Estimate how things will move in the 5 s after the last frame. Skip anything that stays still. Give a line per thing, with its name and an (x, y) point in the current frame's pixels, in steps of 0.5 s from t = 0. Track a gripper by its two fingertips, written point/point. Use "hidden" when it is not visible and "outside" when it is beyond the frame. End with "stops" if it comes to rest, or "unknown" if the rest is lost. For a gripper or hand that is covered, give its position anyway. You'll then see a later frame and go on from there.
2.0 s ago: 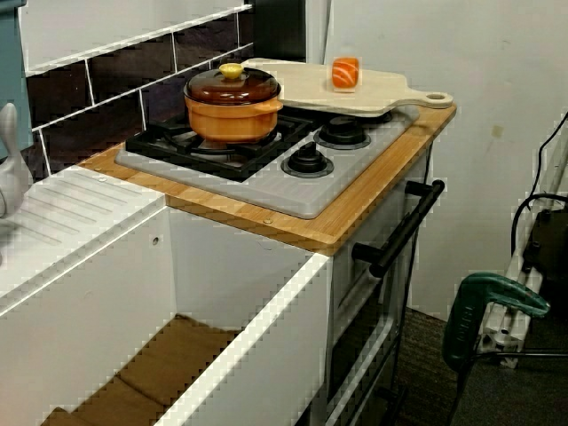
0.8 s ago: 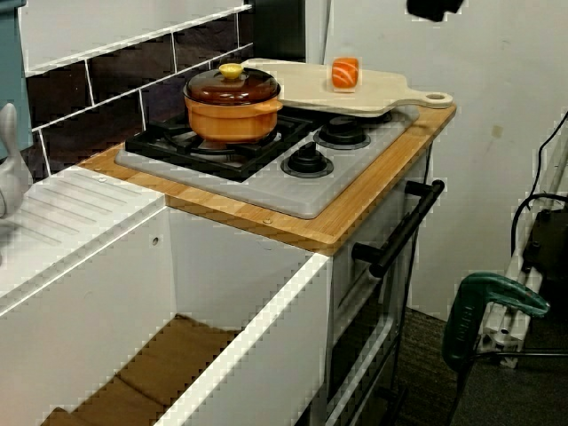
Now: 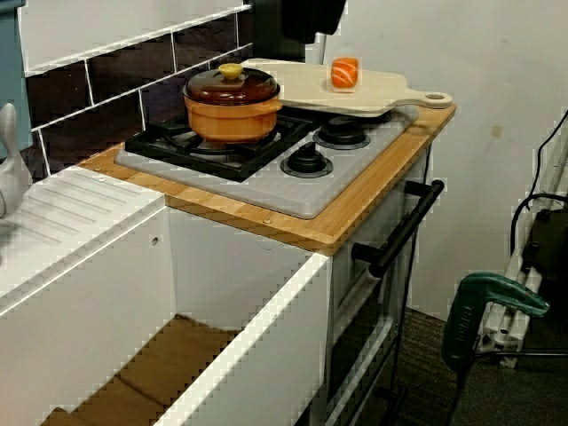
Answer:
black robot gripper: (300, 42)/(328, 33) (263, 40)/(292, 32) (237, 43)/(265, 35) (226, 54)/(254, 46) (216, 64)/(242, 57) (217, 66)/(242, 58) (218, 68)/(242, 59) (219, 70)/(242, 60) (217, 69)/(241, 60) (217, 72)/(242, 63) (219, 76)/(243, 67)

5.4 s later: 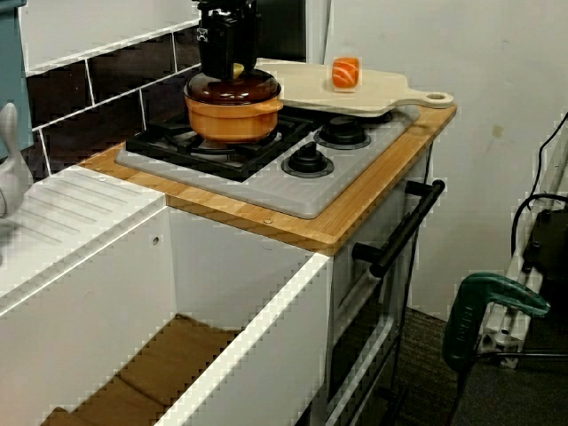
dark glass lid with yellow knob: (233, 84) (241, 87) (253, 79) (271, 54) (288, 40) (299, 43) (296, 47) (293, 52) (292, 59) (290, 66) (286, 70)
orange pot: (233, 110) (242, 112) stops
black robot gripper: (220, 79)/(245, 70) (231, 81)/(251, 73) (245, 72)/(262, 66) (265, 49)/(280, 43) (283, 35)/(297, 30) (293, 37)/(308, 32) (290, 42)/(305, 36) (286, 47)/(302, 41) (285, 55)/(300, 48) (283, 62)/(298, 55) (279, 65)/(295, 58)

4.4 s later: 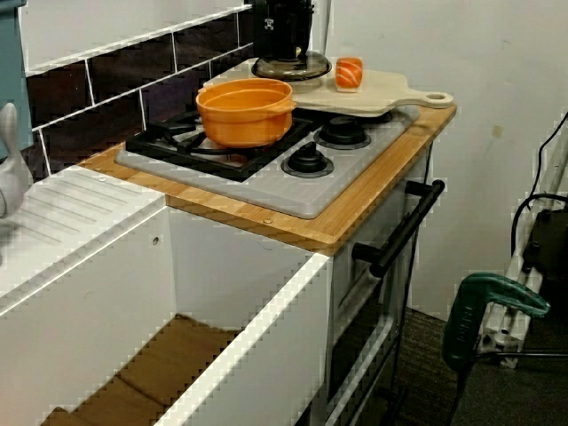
dark glass lid with yellow knob: (291, 66) (287, 69) (285, 73) (286, 77) stops
black robot gripper: (284, 61)/(299, 55) (280, 64)/(296, 57) (277, 61)/(296, 53) (276, 49)/(302, 39) (289, 42)/(318, 33) (305, 37)/(337, 30) (319, 32)/(356, 29) (332, 26)/(375, 28) (339, 30)/(385, 34) (337, 48)/(381, 50) (335, 66)/(377, 66)

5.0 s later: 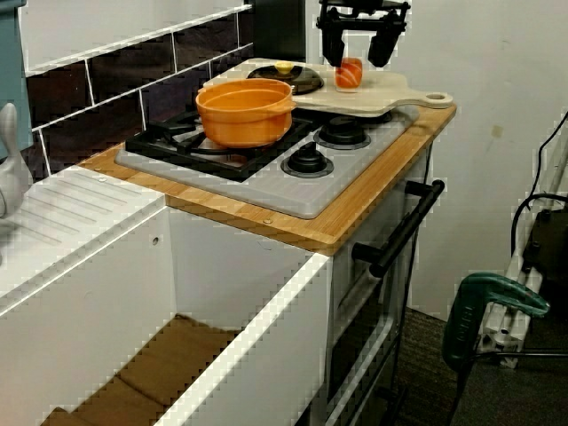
salmon sushi toy: (349, 75) (348, 75) (347, 75) (346, 75) (347, 75) (349, 59) (351, 44) (327, 37) (306, 36) (290, 41) (276, 46)
black robot gripper: (335, 66)/(377, 66) (329, 69)/(369, 68) (327, 71)/(366, 68) (327, 76)/(366, 73) (328, 85)/(367, 81) (334, 72)/(369, 67) (339, 59)/(370, 52) (322, 49)/(353, 44) (305, 46)/(336, 42) (290, 51)/(321, 47) (276, 56)/(307, 51)

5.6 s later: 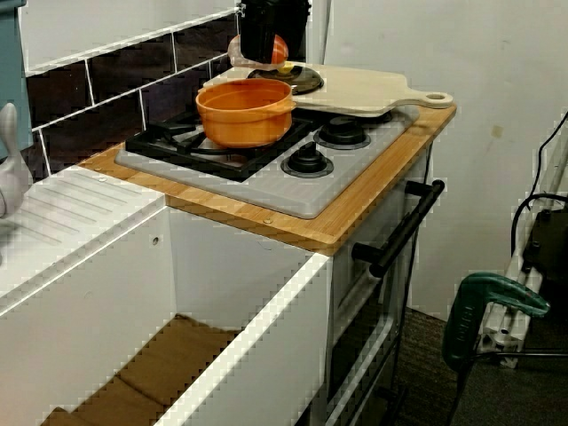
salmon sushi toy: (258, 52) (243, 92) (234, 115) (234, 115) (234, 115) (234, 115) (234, 115) (234, 115) (233, 116) (230, 117) (227, 119)
black robot gripper: (259, 62)/(291, 56) (250, 65)/(289, 58) (248, 67)/(290, 59) (255, 67)/(297, 59) (262, 67)/(304, 60) (261, 73)/(305, 68) (256, 85)/(300, 79) (251, 96)/(296, 91) (252, 103)/(292, 99) (260, 103)/(289, 100) (269, 103)/(286, 100)

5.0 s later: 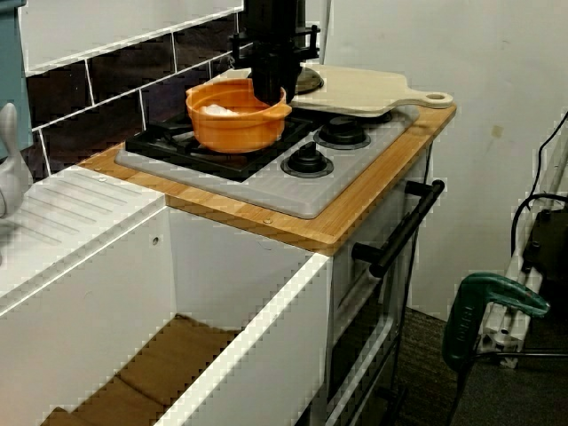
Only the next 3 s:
orange pot: (238, 115) (231, 90) (225, 65) (220, 61) (217, 71) (214, 81) (212, 90)
salmon sushi toy: (227, 119) (221, 93) (214, 68) (209, 64) (206, 74) (203, 83) (201, 92)
black robot gripper: (269, 103)/(286, 100) (263, 77)/(281, 74) (257, 50)/(275, 48) (252, 47)/(270, 44) (248, 58)/(266, 56) (244, 68)/(261, 67) (241, 78)/(258, 76)

